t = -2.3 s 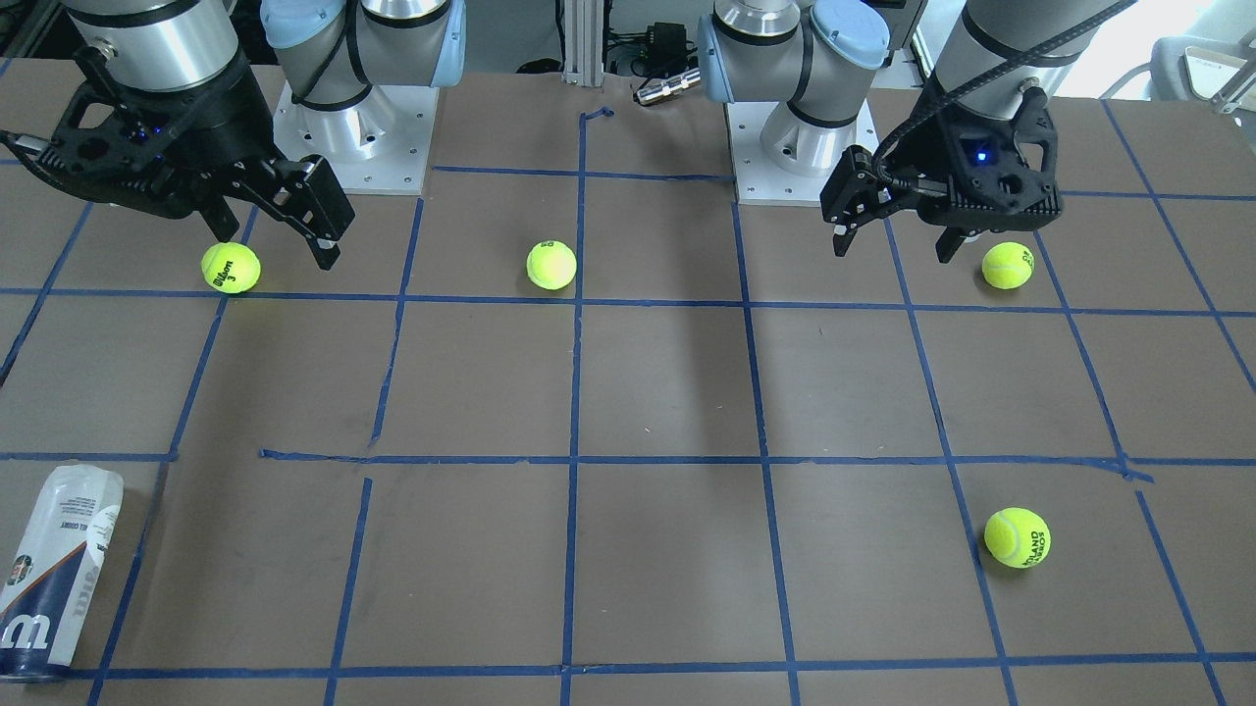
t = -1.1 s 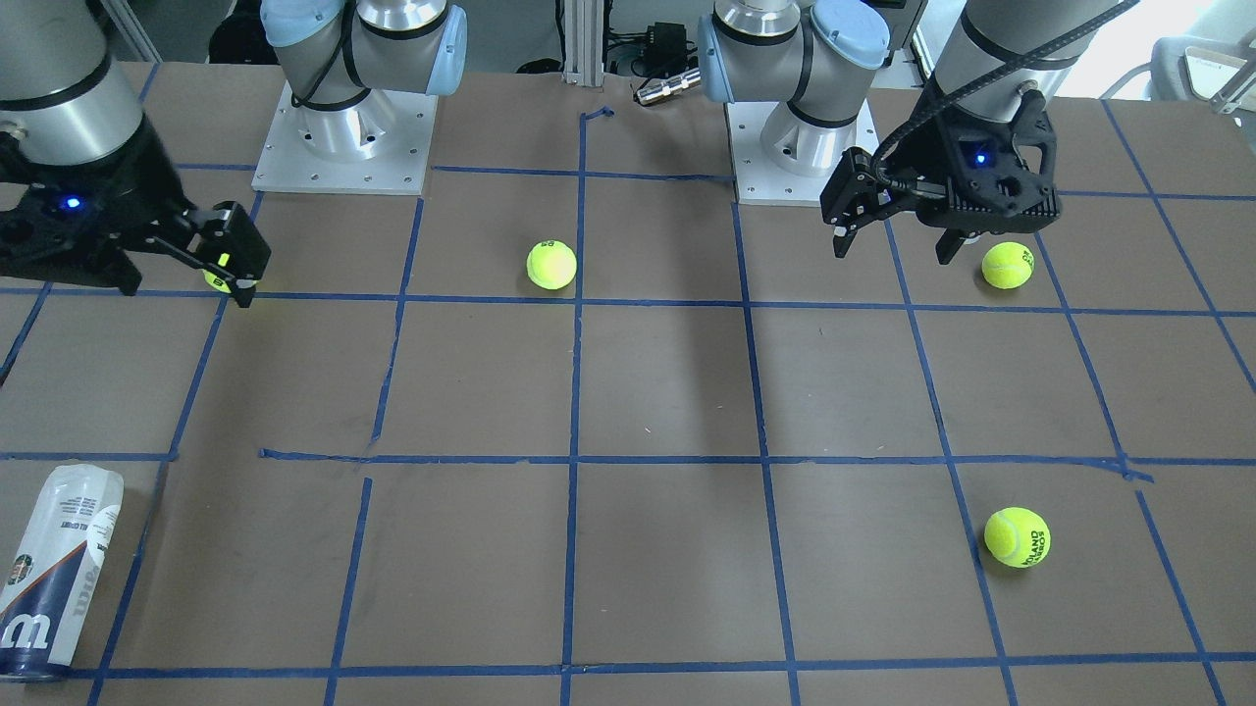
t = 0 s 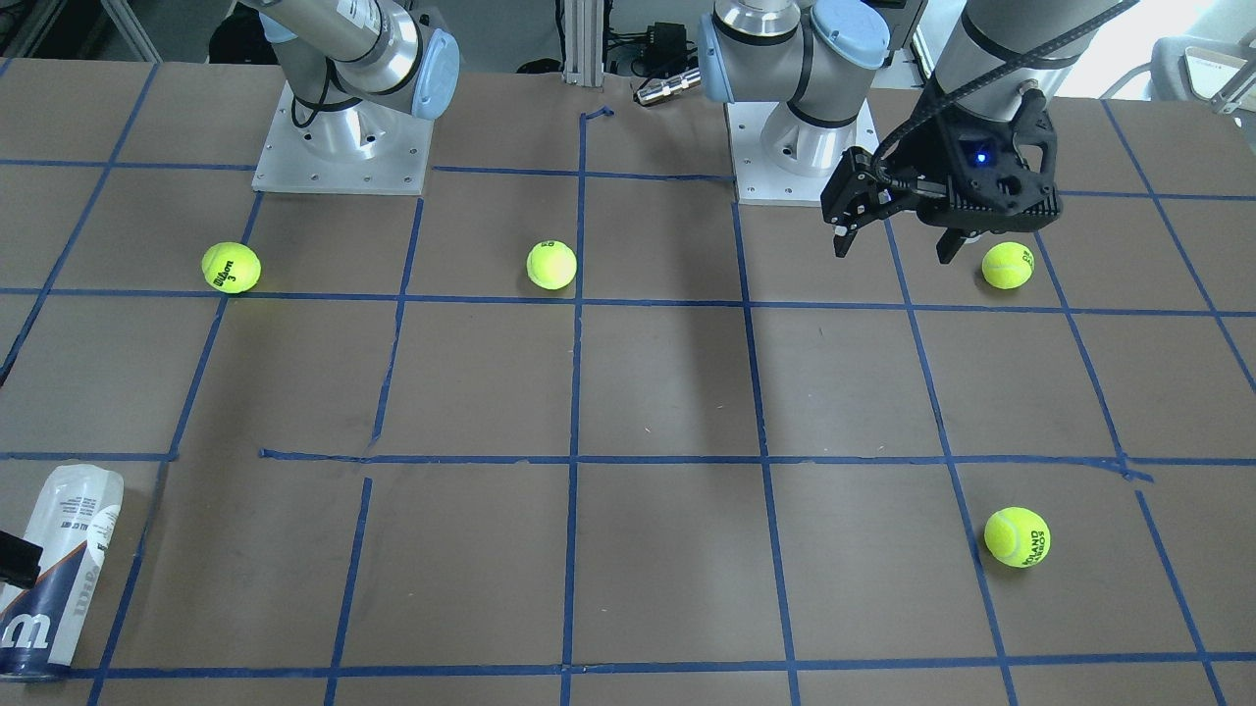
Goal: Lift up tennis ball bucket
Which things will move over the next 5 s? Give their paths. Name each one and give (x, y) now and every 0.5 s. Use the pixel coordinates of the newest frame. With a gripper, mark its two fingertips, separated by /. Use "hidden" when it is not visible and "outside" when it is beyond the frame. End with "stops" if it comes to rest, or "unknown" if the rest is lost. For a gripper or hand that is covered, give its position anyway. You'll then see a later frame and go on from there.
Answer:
white and blue tennis ball can: (55, 571) (55, 571) (55, 571) (55, 571) (55, 571) (55, 571) (56, 571) (76, 565) (125, 550) (192, 536) (337, 527)
robot's left gripper: (935, 257)/(841, 252) (935, 256)/(841, 251) (935, 257)/(841, 252) (936, 257)/(842, 252) (939, 267)/(844, 263) (940, 270)/(845, 265) (938, 271)/(843, 266) (939, 270)/(844, 266) (940, 271)/(845, 266) (941, 279)/(846, 274) (942, 290)/(846, 286)
robot's right gripper: (29, 578)/outside (63, 598)/outside (97, 585)/(13, 586) (104, 578)/(23, 580) (106, 575)/(25, 577) (116, 569)/(36, 571) (113, 568)/(41, 570) (102, 566)/(40, 568) (121, 548)/(54, 555) (244, 526)/(176, 535) (368, 511)/(298, 523)

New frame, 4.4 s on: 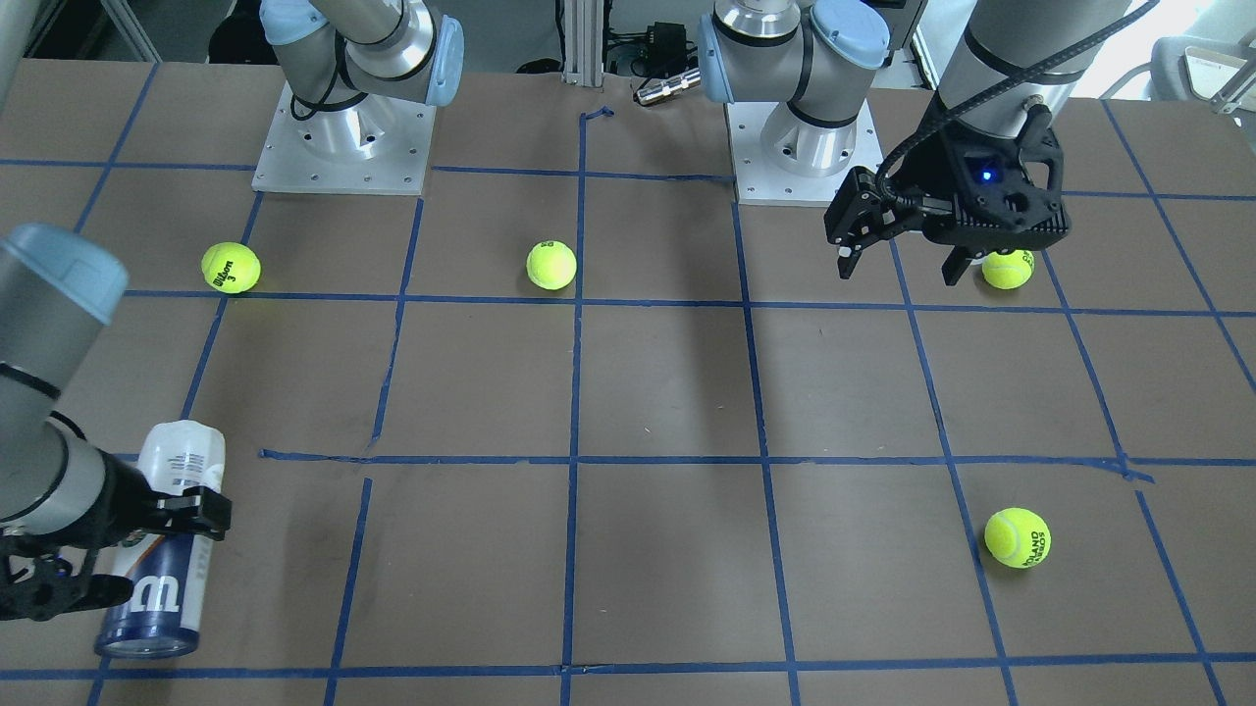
white and blue tennis ball can: (165, 537) (310, 529) (454, 520) (562, 496) (636, 458) (672, 442) (687, 441) (688, 451) (689, 462) stops
robot's left gripper: (941, 277)/(845, 272) (942, 289)/(846, 285) (941, 292)/(846, 287) (942, 294)/(846, 289) (1006, 300)/(909, 293) (1053, 301)/(961, 293) (1056, 301)/(966, 294) (1057, 302)/(966, 294) (1051, 305)/(962, 297) (1046, 317)/(957, 307) (1001, 335)/(920, 323)
robot's right gripper: (217, 531)/(148, 540) (345, 516)/(274, 526) (472, 481)/(407, 502) (584, 442)/(532, 475) (653, 436)/(612, 478) (676, 425)/(656, 472) (691, 425)/(691, 473) (683, 438)/(687, 486) (678, 439)/(678, 492) (683, 432)/(680, 488) (650, 422)/(634, 482)

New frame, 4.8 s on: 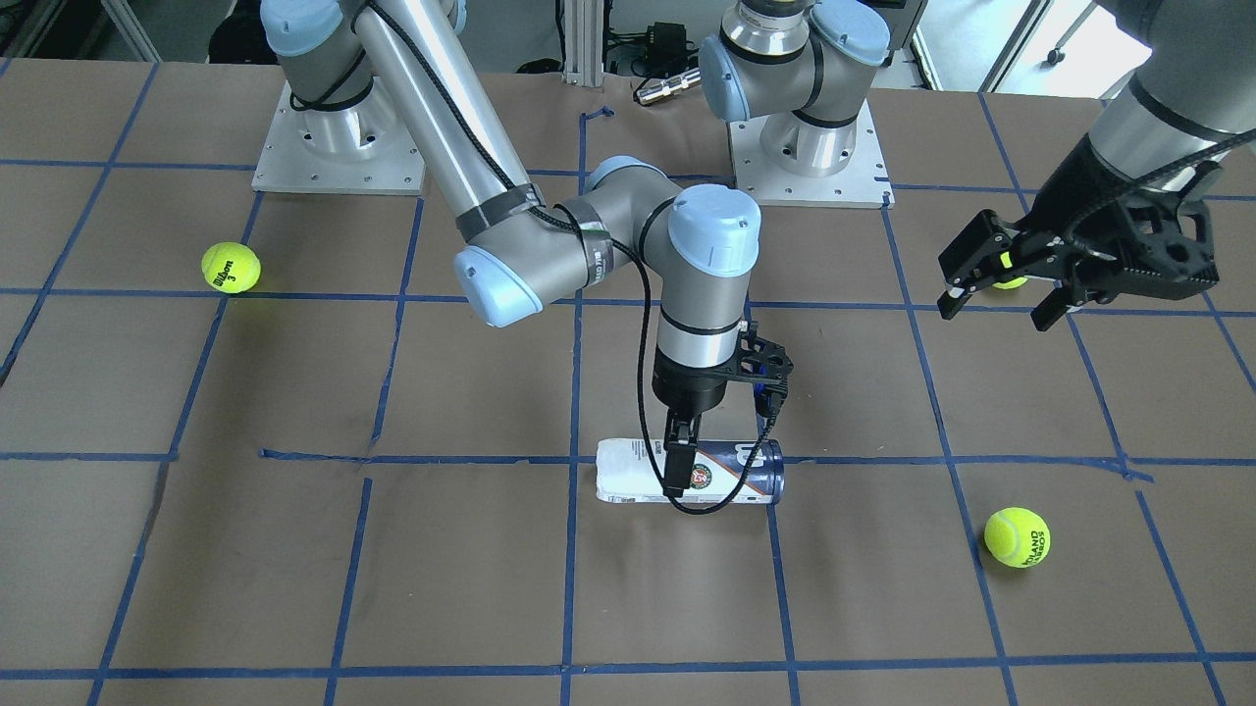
white and blue tennis ball can: (689, 471) (689, 469) (689, 467) (689, 465) (689, 465) (689, 465) (692, 472) (697, 482) (701, 492) (705, 509) (708, 525)
robot's left gripper: (1023, 327)/(939, 317) (960, 359)/(887, 343) (892, 419)/(832, 400) (840, 456)/(792, 438) (803, 465)/(762, 449) (776, 462)/(739, 447) (753, 455)/(719, 441) (733, 453)/(719, 448) (746, 479)/(745, 479) (742, 504)/(742, 504) (723, 520)/(723, 520)
robot's right gripper: (672, 431)/(663, 488) (588, 410)/(554, 476) (446, 407)/(367, 473) (379, 355)/(269, 394) (352, 305)/(242, 317) (340, 258)/(236, 251) stops

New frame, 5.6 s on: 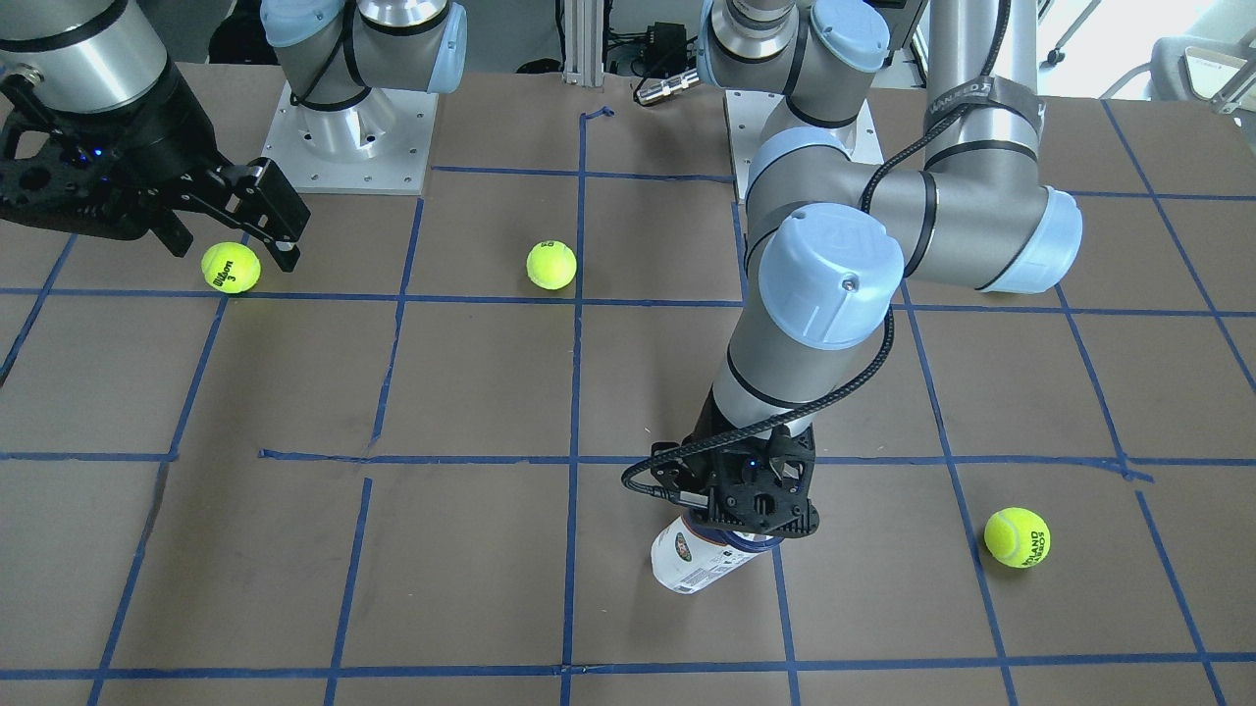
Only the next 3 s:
robot's left gripper: (704, 517)/(704, 517) (693, 507)/(685, 507) (726, 493)/(650, 485) (774, 452)/(673, 442) (904, 402)/(802, 398) (946, 333)/(849, 333) (942, 287)/(849, 286)
robot's right gripper: (290, 263)/(192, 249) (296, 237)/(196, 223) (303, 237)/(205, 222) (318, 229)/(222, 216) (341, 212)/(244, 200) (355, 204)/(253, 194) (353, 212)/(248, 206)

